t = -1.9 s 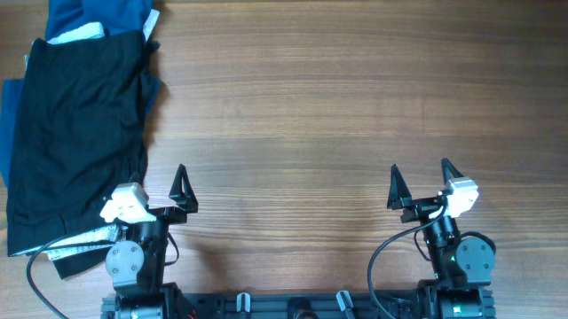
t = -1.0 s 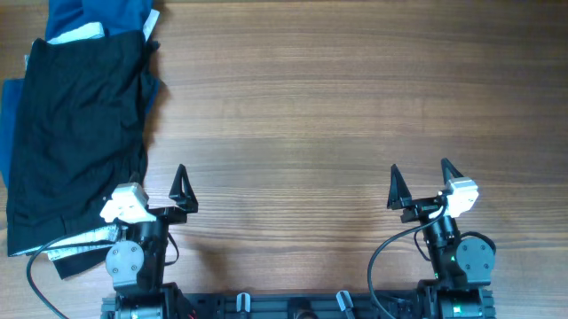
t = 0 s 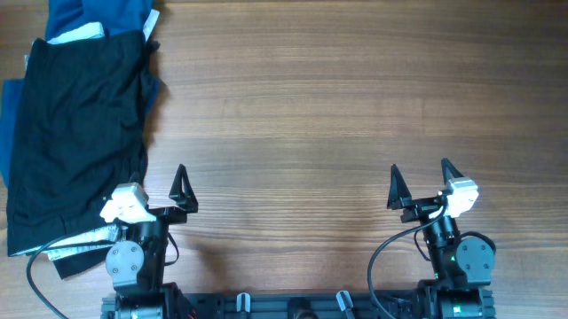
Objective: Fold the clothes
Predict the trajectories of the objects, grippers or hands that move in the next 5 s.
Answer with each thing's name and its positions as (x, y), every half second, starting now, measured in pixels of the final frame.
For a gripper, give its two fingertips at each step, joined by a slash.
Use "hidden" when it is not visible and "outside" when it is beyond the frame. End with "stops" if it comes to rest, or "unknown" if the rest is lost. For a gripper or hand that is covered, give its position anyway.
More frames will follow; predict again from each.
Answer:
robot's left gripper: (138, 172)/(181, 167) (138, 172)/(181, 167) (138, 172)/(181, 167) (138, 172)/(181, 167) (138, 172)/(181, 167) (138, 172)/(181, 167) (131, 162)/(178, 158) (116, 131)/(163, 118) (118, 126)/(159, 106) (10, 181)/(38, 141) (20, 200)/(38, 175)
robot's right gripper: (396, 167)/(441, 160) (396, 167)/(441, 160) (396, 167)/(441, 160) (396, 167)/(441, 160) (396, 167)/(441, 160) (398, 165)/(444, 158) (419, 152)/(473, 146) (428, 96)/(485, 95) (387, 77)/(431, 76) (370, 84)/(408, 81) (369, 86)/(407, 82)

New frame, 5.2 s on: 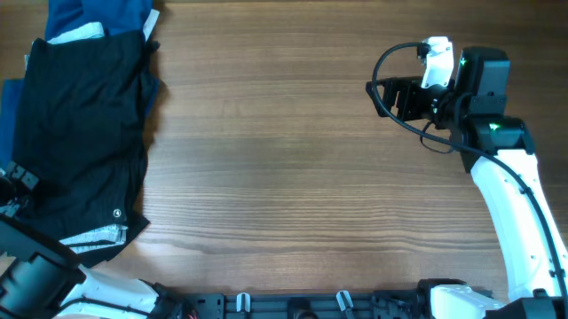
black shorts: (78, 139) (79, 138) (82, 138) (82, 138) (82, 138) (82, 138) (82, 137) (83, 136) (96, 118) (162, 117) (248, 126)
robot's left gripper: (34, 196)/(44, 183) (57, 170)/(57, 170) (191, 86)/(191, 86) (338, 111)/(338, 111) (260, 102)/(301, 106) (117, 130)/(170, 122) (77, 150)/(128, 133) (112, 160)/(149, 150) (179, 124)/(179, 124) (312, 98)/(312, 98) (388, 134)/(388, 134)
robot's right gripper: (369, 86)/(408, 82) (369, 84)/(408, 80) (387, 70)/(426, 69) (464, 57)/(504, 65) (460, 61)/(499, 70) (459, 64)/(497, 73) (457, 64)/(495, 73) (456, 65)/(493, 73) (458, 61)/(495, 68) (459, 59)/(497, 66) (462, 59)/(501, 66)

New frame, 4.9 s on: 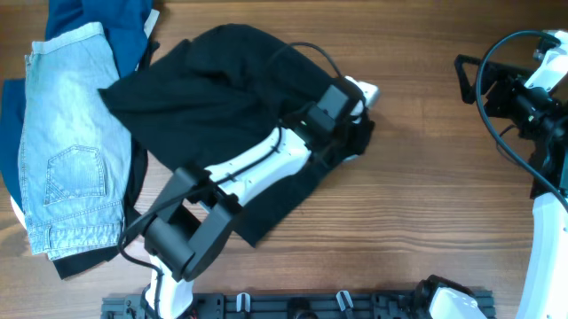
black shorts: (244, 125) (264, 130) (284, 135) (288, 136) (288, 136) (296, 135) (328, 129) (367, 121) (366, 121) (364, 121) (386, 122)
robot's left gripper: (375, 132)/(375, 132) (393, 138)/(419, 155) (273, 73)/(316, 79) (224, 91)/(266, 88) (225, 95)/(267, 91) (226, 94)/(268, 91) (233, 91)/(275, 89) (246, 108)/(285, 107) (229, 87)/(268, 86) (199, 80)/(238, 77) (198, 77)/(238, 76)
robot's right gripper: (459, 59)/(497, 66) (477, 51)/(518, 60) (463, 39)/(501, 46) (367, 49)/(399, 44) (346, 78)/(377, 69) (353, 85)/(362, 83) (435, 102)/(435, 102) (456, 88)/(481, 110) (380, 98)/(414, 111) (362, 156)/(400, 166) (371, 151)/(406, 167)

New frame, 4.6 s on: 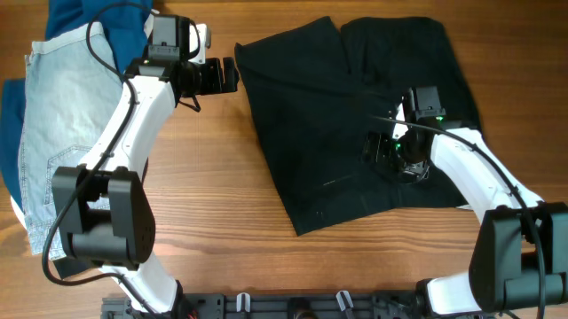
black shorts: (364, 121) (392, 122) (420, 123) (426, 123) (426, 123) (384, 129) (332, 137) (323, 139) (322, 139) (341, 132) (367, 121)
robot's left gripper: (199, 79)/(238, 77) (199, 76)/(239, 75) (227, 74)/(264, 77) (277, 87)/(310, 100) (274, 99)/(306, 107) (292, 105)/(293, 105) (188, 132)/(189, 132) (192, 155)/(192, 155) (171, 148)/(201, 137) (161, 127)/(201, 111) (169, 125)/(207, 109)
robot's right gripper: (362, 158)/(400, 168) (378, 145)/(411, 164) (471, 122)/(489, 155) (468, 86)/(496, 116) (446, 85)/(476, 106) (447, 97)/(468, 113) (410, 100)/(429, 110) (358, 151)/(385, 160) (355, 174)/(382, 183) (391, 150)/(414, 166) (431, 114)/(455, 136)

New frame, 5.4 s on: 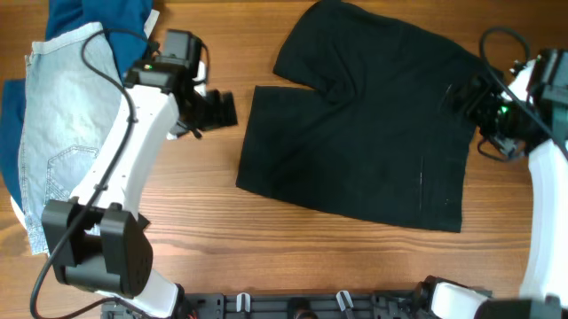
black shorts: (368, 121) (368, 121) (368, 121) (368, 121) (368, 121) (368, 121) (356, 123) (350, 123) (349, 123) (347, 122) (342, 113)
robot's left gripper: (192, 129)/(234, 121) (234, 177)/(272, 166) (237, 197)/(264, 182) (246, 193)/(271, 179) (239, 195)/(261, 185) (242, 187)/(256, 180) (230, 168)/(230, 168) (215, 155)/(215, 155) (215, 156)/(215, 156) (211, 160)/(211, 160) (201, 162)/(201, 162)
robot's right gripper: (450, 98)/(484, 129) (440, 153)/(469, 184) (433, 170)/(457, 200) (433, 166)/(458, 197) (434, 162)/(459, 193) (429, 173)/(456, 204) (425, 192)/(453, 223) (403, 213)/(433, 242) (369, 223)/(394, 248) (372, 232)/(392, 253) (379, 217)/(380, 218)

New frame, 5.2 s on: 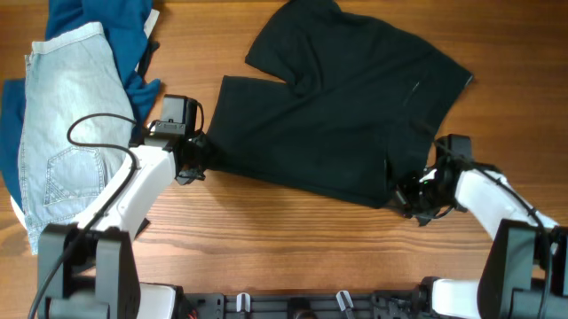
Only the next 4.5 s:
black shorts: (339, 107) (339, 91) (318, 112) (297, 131) (291, 130) (290, 130) (288, 126) (295, 116) (312, 110) (306, 126)
robot's left gripper: (204, 161)/(204, 161) (199, 129)/(199, 129) (182, 128)/(182, 128) (177, 95)/(177, 94) (205, 89)/(205, 89) (190, 86)/(190, 86) (190, 89)/(190, 89) (161, 76)/(161, 76) (135, 74)/(135, 74) (155, 106)/(155, 106)
robot's right gripper: (389, 206)/(389, 206) (424, 148)/(424, 148) (447, 161)/(448, 162) (473, 162)/(473, 162) (388, 144)/(415, 150) (337, 165)/(366, 161) (343, 176)/(344, 176) (413, 121)/(413, 121) (458, 77)/(458, 77) (456, 123)/(456, 123)

